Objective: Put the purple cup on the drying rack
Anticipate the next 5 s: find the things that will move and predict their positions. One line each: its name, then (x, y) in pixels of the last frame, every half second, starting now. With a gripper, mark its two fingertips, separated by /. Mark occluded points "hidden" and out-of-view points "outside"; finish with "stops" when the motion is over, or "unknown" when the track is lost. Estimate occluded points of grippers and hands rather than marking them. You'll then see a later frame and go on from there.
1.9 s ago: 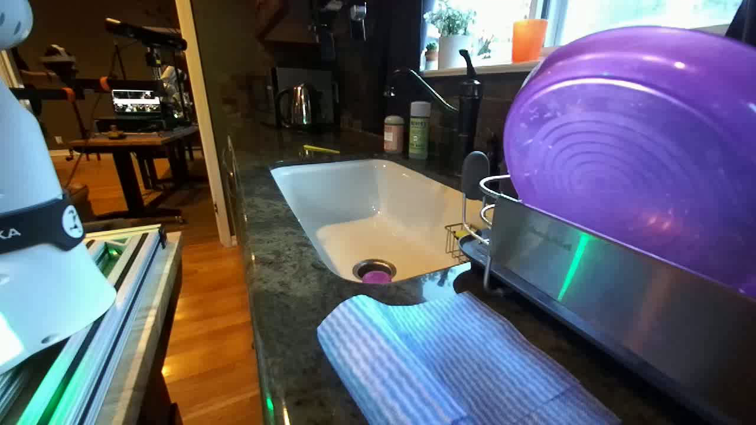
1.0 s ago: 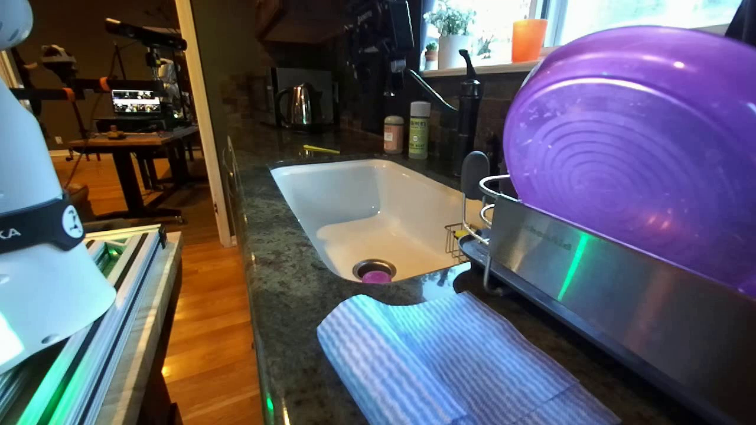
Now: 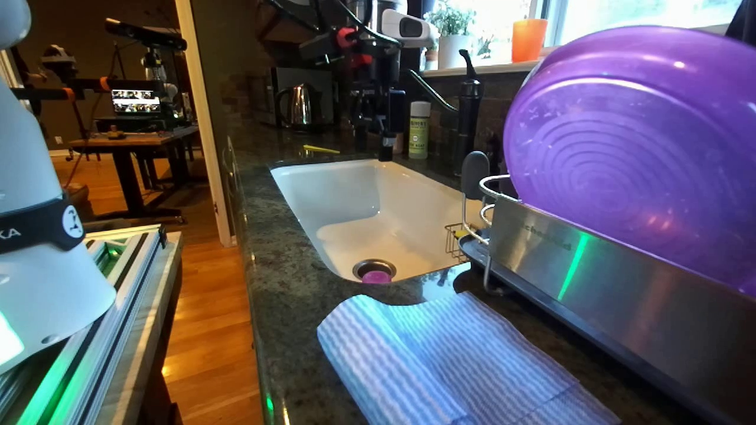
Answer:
purple cup: (377, 289) (377, 289) (377, 289) (377, 289) (377, 289) (375, 289) (372, 288) (373, 284) (378, 269) (389, 241) (401, 213)
gripper: (386, 161)/(362, 153) (404, 211)/(376, 196) (388, 250)/(363, 231) (392, 262)/(366, 245) (399, 281)/(374, 263) (392, 289)/(370, 269) (383, 295)/(364, 274) (383, 294)/(369, 279) (394, 267)/(378, 254) (401, 219)/(385, 208) (406, 215)/(390, 204)

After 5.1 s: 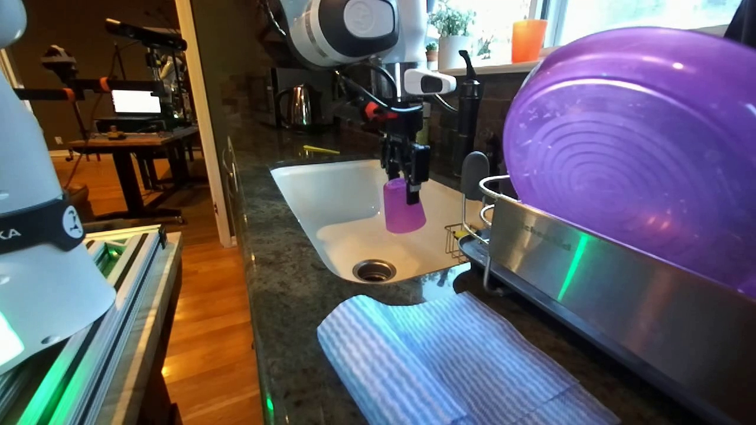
purple cup: (404, 205) (400, 162) (396, 118) (400, 89) (415, 77) (445, 90) (471, 107) (478, 120) (471, 130) (466, 149) (466, 176)
gripper: (413, 202)/(396, 193) (408, 142)/(388, 137) (410, 104)/(388, 102) (417, 77)/(396, 76) (434, 64)/(412, 65) (463, 82)/(438, 80) (497, 100)/(466, 96) (505, 115)/(472, 110) (493, 122)/(461, 117) (485, 140)/(456, 132) (490, 148)/(448, 137)

